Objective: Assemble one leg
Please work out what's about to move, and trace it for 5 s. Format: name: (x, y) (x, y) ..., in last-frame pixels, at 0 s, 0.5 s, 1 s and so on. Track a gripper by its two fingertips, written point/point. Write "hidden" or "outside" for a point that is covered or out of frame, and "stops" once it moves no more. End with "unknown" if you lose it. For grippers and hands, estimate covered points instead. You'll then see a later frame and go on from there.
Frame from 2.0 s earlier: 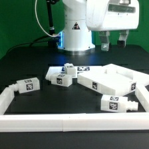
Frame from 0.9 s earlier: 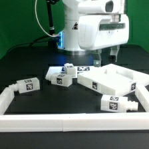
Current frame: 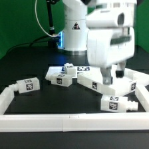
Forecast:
white table leg with tags: (118, 104) (118, 104) (111, 102) (95, 96) (68, 94) (50, 99) (47, 100) stops
gripper: (109, 82)/(119, 77) (112, 105)/(121, 97) (113, 105)/(119, 100) (101, 100)/(104, 97) (62, 92)/(65, 89) (39, 100)/(43, 97) (40, 101)/(47, 95) (77, 82)/(89, 76) (84, 83)/(95, 78) (96, 86)/(110, 80) (91, 90)/(104, 84)

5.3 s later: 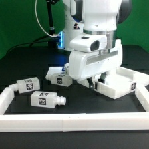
white square tabletop: (114, 81) (110, 79) (109, 66) (107, 69) (107, 81) (107, 89) (111, 97) (113, 102) stops
gripper: (95, 88)/(100, 86) (95, 85)/(96, 85) (84, 70)/(86, 70) (81, 71)/(83, 71) (74, 85)/(76, 85) (75, 88)/(77, 87) (75, 100)/(77, 100) (79, 104)/(81, 104) (74, 103)/(87, 102) (68, 77)/(93, 76) (68, 78)/(93, 78)

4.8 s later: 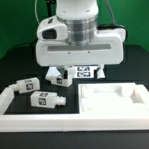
white table leg with tags: (60, 79) (60, 79) (60, 79) (60, 79) (60, 79) (60, 79) (59, 79) (58, 79) (58, 79) (62, 76) (71, 68)
gripper: (68, 78)/(93, 77) (70, 78)/(93, 77) (73, 76)/(96, 74) (68, 73)/(88, 68) (65, 76)/(81, 66) (71, 80)/(83, 71) (73, 80)/(85, 70) (64, 78)/(76, 67) (61, 80)/(73, 70) (60, 82)/(71, 74) (63, 80)/(69, 76)

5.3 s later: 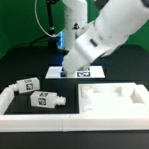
white table leg with tags: (77, 63) (85, 59) (109, 57) (105, 61) (102, 70) (104, 80) (133, 76) (137, 85) (140, 89) (141, 91) (141, 91)
gripper: (79, 66)/(85, 62) (85, 60)/(91, 56) (108, 57)/(118, 53) (99, 60)/(110, 57) (94, 64)/(107, 63) (98, 75)/(111, 75) (127, 69)/(140, 67) (129, 79)/(142, 78) (134, 81)/(147, 79) (135, 85)/(148, 83) (134, 85)/(146, 83)

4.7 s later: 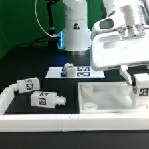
gripper: (135, 85)/(148, 83) (133, 85)/(146, 83) (127, 88)/outside (122, 86)/outside (123, 86)/outside (127, 84)/outside (135, 82)/(148, 82) (134, 82)/(145, 84) (132, 81)/(147, 86) (129, 81)/outside (128, 89)/outside

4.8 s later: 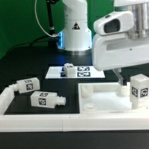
white table leg with tags: (139, 92) (139, 92) (139, 93) (139, 94) (140, 94) (141, 94) (141, 94) (141, 95) stops
gripper: (127, 84)/outside (129, 88)/outside (134, 87)/(147, 86) (138, 85)/(146, 89) (132, 84)/outside (124, 86)/outside (132, 86)/outside (136, 86)/outside (140, 85)/(148, 90) (133, 86)/outside (130, 87)/outside

